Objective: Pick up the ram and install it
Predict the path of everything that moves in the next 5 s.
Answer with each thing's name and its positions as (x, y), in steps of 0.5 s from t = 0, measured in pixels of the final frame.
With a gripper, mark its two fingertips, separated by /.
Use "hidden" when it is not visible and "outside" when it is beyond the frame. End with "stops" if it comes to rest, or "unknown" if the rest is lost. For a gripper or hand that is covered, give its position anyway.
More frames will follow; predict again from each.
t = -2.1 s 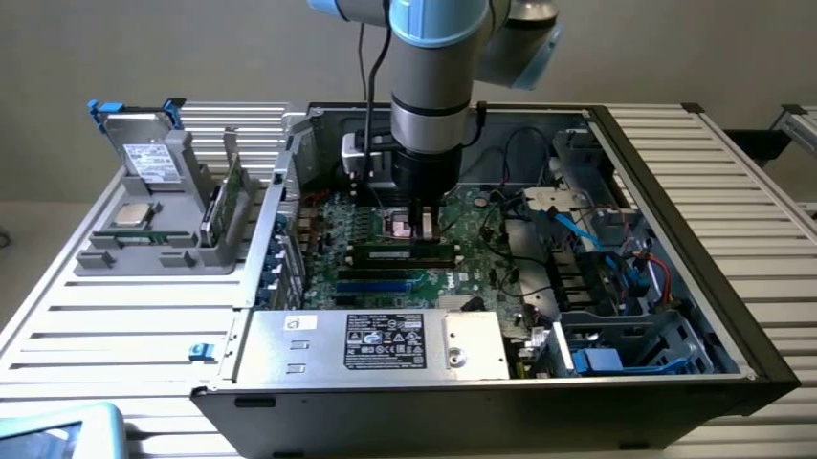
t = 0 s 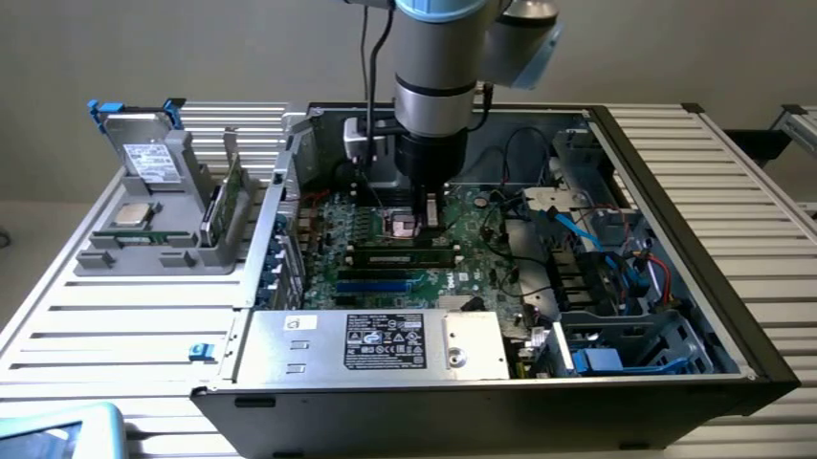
gripper: (421, 237)/(423, 245) (427, 232)/(428, 239) (427, 231)/(428, 239) (427, 232)/(428, 239) (427, 232)/(428, 238) (428, 235)/(428, 236) (435, 239)/(435, 240) (435, 244)/(435, 244) stops

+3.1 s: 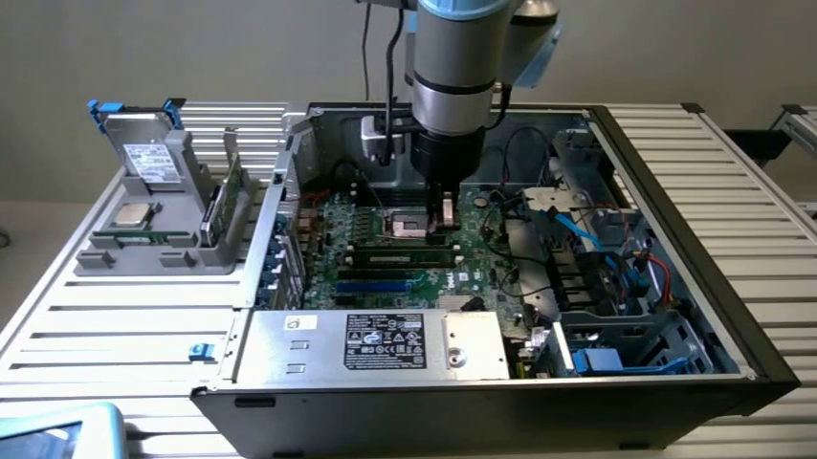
gripper: (435, 240)/(435, 241) (436, 244)/(436, 244) (437, 245)/(437, 245) (437, 245)/(438, 245) (438, 245)/(438, 246) (438, 247)/(438, 247) (438, 249)/(438, 250) (438, 250)/(438, 250) (432, 243)/(432, 244) (416, 243)/(416, 244) (409, 243)/(409, 244)

